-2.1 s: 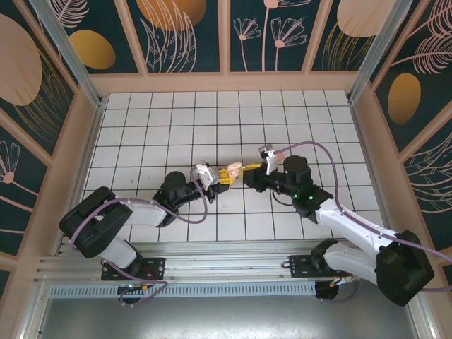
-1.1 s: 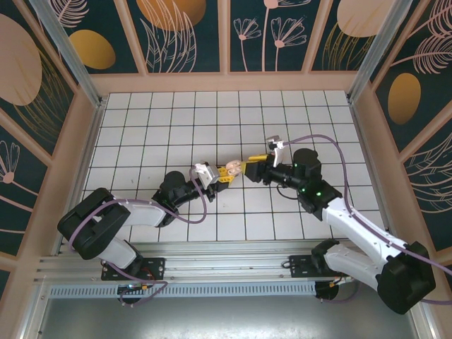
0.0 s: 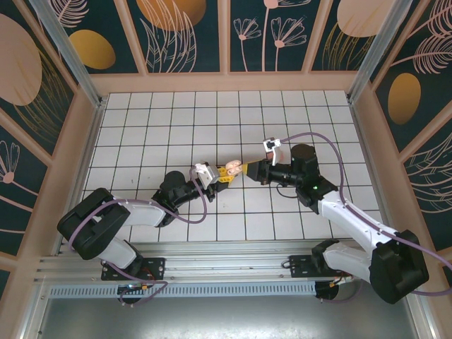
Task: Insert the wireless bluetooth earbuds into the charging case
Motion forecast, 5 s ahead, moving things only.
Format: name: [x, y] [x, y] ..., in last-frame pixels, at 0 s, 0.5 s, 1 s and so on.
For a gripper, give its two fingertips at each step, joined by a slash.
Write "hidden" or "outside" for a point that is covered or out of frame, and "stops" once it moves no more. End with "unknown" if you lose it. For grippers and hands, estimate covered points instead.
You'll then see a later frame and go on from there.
pale pink charging case: [234, 168] [233, 168] [233, 168] [234, 168] [233, 167] [233, 167] [217, 164] [191, 158] [165, 153] stops
pale pink earbud: [239, 167] [238, 167] [238, 167] [239, 168] [238, 167] [237, 167] [221, 163] [195, 157] [168, 150] stops
robot's left gripper: [231, 173]/[232, 176] [231, 173]/[232, 176] [231, 173]/[232, 176] [231, 173]/[232, 176] [231, 172]/[232, 175] [231, 172]/[232, 175] [225, 168]/[227, 170] [185, 152]/[187, 152] [166, 158]/[169, 158] stops
robot's right gripper: [242, 167]/[244, 166] [239, 171]/[241, 170] [243, 169]/[246, 168] [244, 168]/[247, 168] [242, 169]/[243, 169] [238, 172]/[240, 172] [245, 162]/[249, 161] [228, 150]/[236, 150] [206, 156]/[215, 154] [201, 162]/[209, 159] [202, 163]/[209, 160]

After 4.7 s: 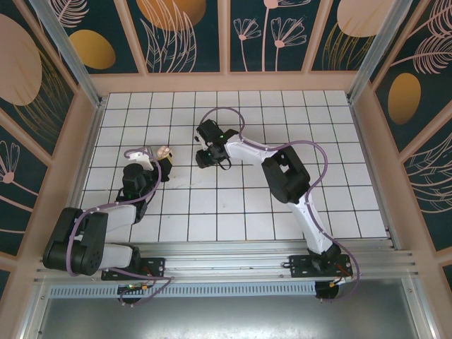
robot's right gripper: [202, 163]/[209, 160] [204, 163]/[209, 160] [213, 171]/[216, 169] [238, 183]/[241, 181] [251, 192]/[257, 191] [249, 185]/[257, 184] [247, 191]/[255, 190] [243, 193]/[249, 192] [240, 200]/[246, 199] [249, 204]/[257, 204] [248, 207]/[256, 208]

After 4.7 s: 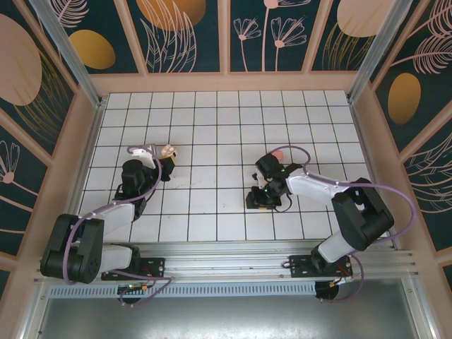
pale pink charging case: [168, 152] [168, 152] [168, 153] [168, 152] [170, 152] [172, 153] [172, 153] [172, 153] [172, 153] [172, 154] [178, 155]
pale pink earbud: [172, 150] [172, 150] [172, 150] [172, 150] [173, 150] [176, 151] [176, 151] [176, 151] [176, 151] [176, 151] [182, 154]
robot's right gripper: [250, 207]/[258, 208] [248, 205]/[255, 206] [243, 197]/[250, 198] [241, 188]/[249, 188] [242, 197]/[250, 198] [240, 199]/[248, 200] [240, 192]/[248, 192] [237, 197]/[245, 195] [238, 198]/[245, 196] [240, 198]/[245, 196] [242, 198]/[247, 196]

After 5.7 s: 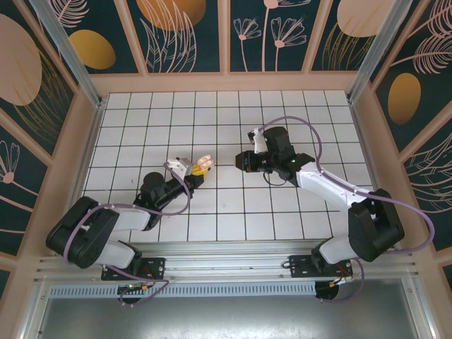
pale pink charging case: [205, 162] [211, 160] [216, 157] [221, 155] [221, 154] [221, 154] [221, 155] [221, 156] [220, 155] [227, 159] [229, 164]
pale pink earbud: [210, 162] hidden hidden hidden hidden hidden hidden hidden hidden [231, 160] [233, 166]
pale pink earbud: hidden hidden hidden hidden hidden hidden hidden hidden [220, 158] [224, 163] [227, 167]
robot's left gripper: [203, 168]/[205, 170] [218, 165]/[220, 167] [220, 162]/[222, 164] [220, 161]/[222, 163] [220, 160]/[222, 162] [220, 159]/[222, 162] [219, 161]/[221, 162] [220, 162]/[221, 164] [219, 162]/[221, 164] [225, 165]/[226, 167] [227, 168]/[228, 171]
robot's right gripper: [235, 162]/[238, 162] [228, 155]/[230, 155] [221, 154]/[223, 153] [219, 154]/[221, 154] [219, 155]/[221, 154] [220, 153]/[222, 152] [222, 156]/[224, 156] [223, 158]/[226, 158] [223, 158]/[229, 157] [240, 152]/[247, 148] [233, 159]/[237, 155]

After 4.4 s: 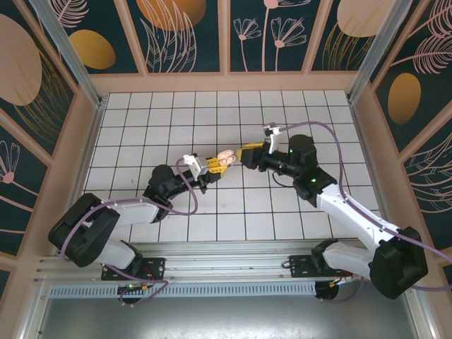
pale pink charging case: [226, 158] [229, 163] [230, 165] [233, 158] [242, 151] [249, 151] [253, 155] [257, 156] stops
robot's left gripper: [224, 163]/[225, 166] [227, 168]/[228, 171] [228, 168]/[229, 171] [229, 164]/[230, 166] [236, 155]/[238, 156] [247, 153]/[249, 153] [252, 160]/[254, 159] [255, 159]/[257, 158] [255, 159]/[259, 157] [243, 156]/[251, 155] [198, 132]/[220, 131]
robot's right gripper: [238, 151]/[245, 148] [234, 159]/[238, 155] [232, 159]/[235, 155] [239, 154]/[243, 151] [270, 149]/[277, 152] [273, 151]/[280, 154] [273, 153]/[280, 156] [273, 153]/[281, 157] [274, 154]/[281, 157] [274, 153]/[281, 157] [280, 149]/[299, 156]

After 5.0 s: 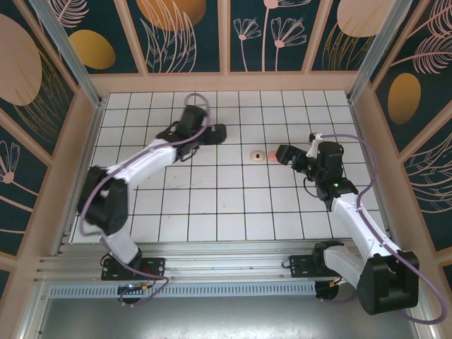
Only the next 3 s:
robot's left gripper: [200, 132]/[221, 131] [124, 154]/[151, 146] [115, 172]/[141, 164] [113, 164]/[139, 157] [114, 157]/[140, 150] stops
robot's right gripper: [280, 149]/[299, 156] [309, 151]/[330, 159] [311, 154]/[334, 160] [303, 153]/[325, 155] [298, 156]/[321, 155] [303, 152]/[326, 154] [303, 152]/[326, 154]

